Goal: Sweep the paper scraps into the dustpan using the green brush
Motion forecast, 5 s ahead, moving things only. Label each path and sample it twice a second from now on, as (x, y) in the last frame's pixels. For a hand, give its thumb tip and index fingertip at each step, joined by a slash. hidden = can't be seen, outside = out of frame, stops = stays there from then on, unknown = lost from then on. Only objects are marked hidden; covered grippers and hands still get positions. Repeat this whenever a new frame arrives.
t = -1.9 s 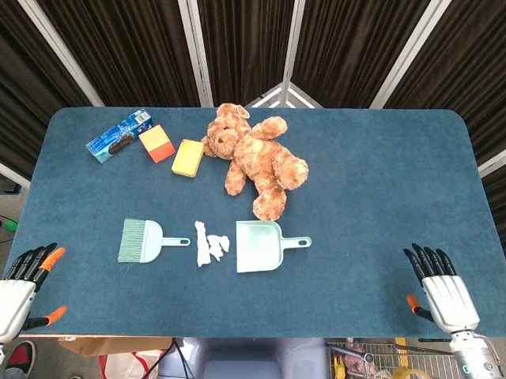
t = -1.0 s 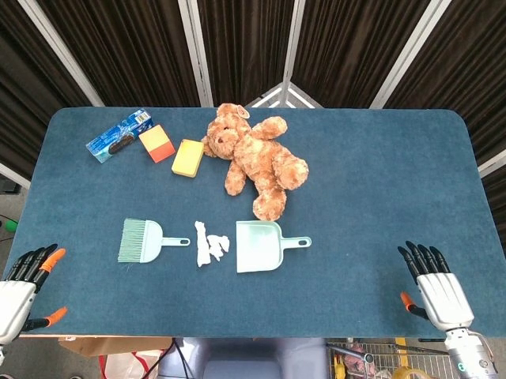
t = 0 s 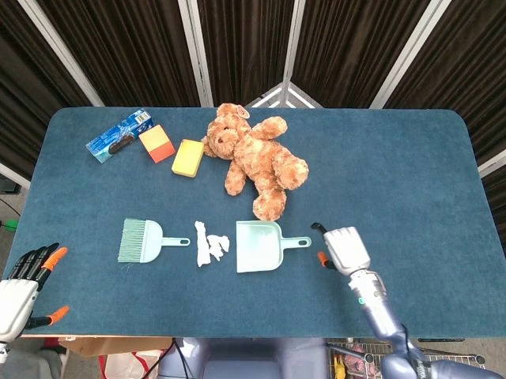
green brush: (148, 241) (148, 241) (148, 241) (148, 241) (148, 241) (148, 241) (148, 241) (148, 241) (148, 241) (153, 239) (171, 237)
green dustpan: (265, 246) (265, 246) (265, 246) (265, 246) (271, 242) (273, 242) (277, 242) stops
left robot hand: (68, 307)/(66, 248) (67, 307)/(65, 248) (66, 307)/(64, 248) (70, 307)/(67, 248) (83, 283)/(86, 233) (121, 254)/(124, 226) (167, 251)/(172, 232) (172, 249)/(176, 234) (174, 249)/(176, 235) (177, 246)/(179, 234) (189, 242)/(192, 230)
right robot hand: (319, 253)/(311, 227) (308, 250)/(302, 228) (300, 249)/(296, 231) (299, 248)/(298, 234) (306, 245)/(304, 231) (308, 244)/(306, 230) (311, 242)/(309, 229) stops

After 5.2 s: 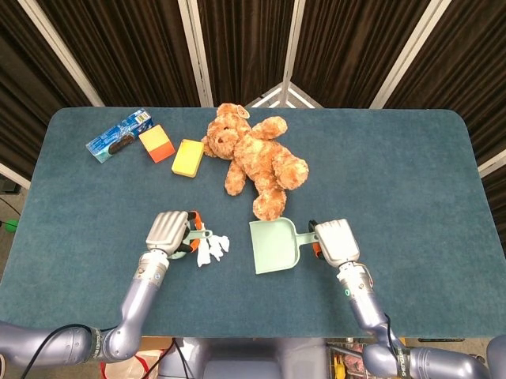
green brush: (182, 236) (202, 240) (226, 242) (249, 243) (247, 241) (228, 230) (242, 233) (265, 238) (272, 242) (264, 236) (249, 246)
long white paper scrap: (202, 244) hidden hidden hidden hidden (240, 249) (247, 251) (256, 250) stops
crumpled white paper scrap: (218, 246) hidden hidden (261, 241) (268, 243) (261, 244) (262, 245) (274, 249) stops
left robot hand: (197, 241)/(199, 228) (215, 243)/(217, 230) (238, 244)/(239, 232) (258, 245)/(259, 232) (255, 244)/(255, 230) (235, 232)/(236, 219) (249, 235)/(250, 222) (273, 240)/(274, 227) (283, 247)/(285, 233) (271, 245)/(273, 231) (254, 253)/(257, 240)

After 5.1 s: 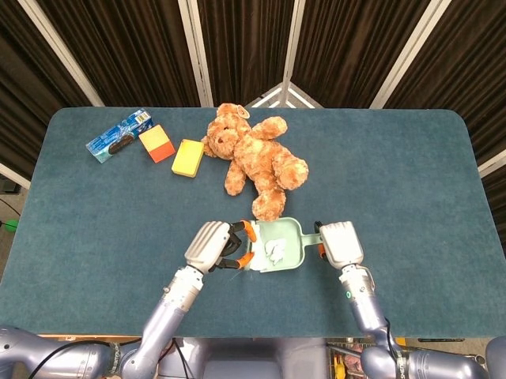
green brush: (247, 247) (242, 252) (255, 256) (280, 253) (288, 249) (276, 234) (255, 218) (223, 204) (185, 212) (155, 227) (145, 223)
long white paper scrap: (257, 248) (257, 248) (259, 246) (274, 242) (279, 244) stops
crumpled white paper scrap: (275, 250) (274, 250) (276, 250) (290, 248) (294, 248) stops
left robot hand: (252, 254)/(255, 241) (249, 259)/(252, 245) (265, 264)/(267, 251) (289, 263)/(291, 250) (296, 262)/(300, 249) (281, 251)/(286, 237) (256, 238)/(263, 222) (221, 228)/(228, 212) (194, 229)/(201, 219) (178, 232)/(192, 217) (164, 233)/(194, 195)
right robot hand: (320, 244)/(317, 231) (319, 245)/(317, 232) (320, 245)/(318, 232) (322, 244)/(319, 231) (322, 245)/(319, 232) (322, 246)/(319, 232) (325, 247)/(321, 228) (332, 246)/(323, 210) (339, 243)/(331, 207) (342, 241)/(334, 206) (345, 240)/(337, 204)

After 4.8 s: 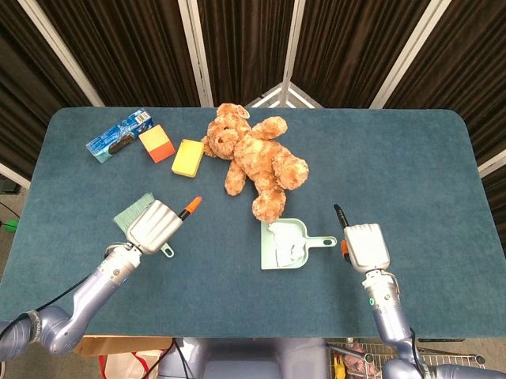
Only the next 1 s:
left robot hand: (168, 232)/(200, 198) (156, 236)/(182, 189) (106, 294)/(113, 235)
right robot hand: (344, 241)/(335, 205) (348, 239)/(340, 203) (380, 264)/(379, 220)

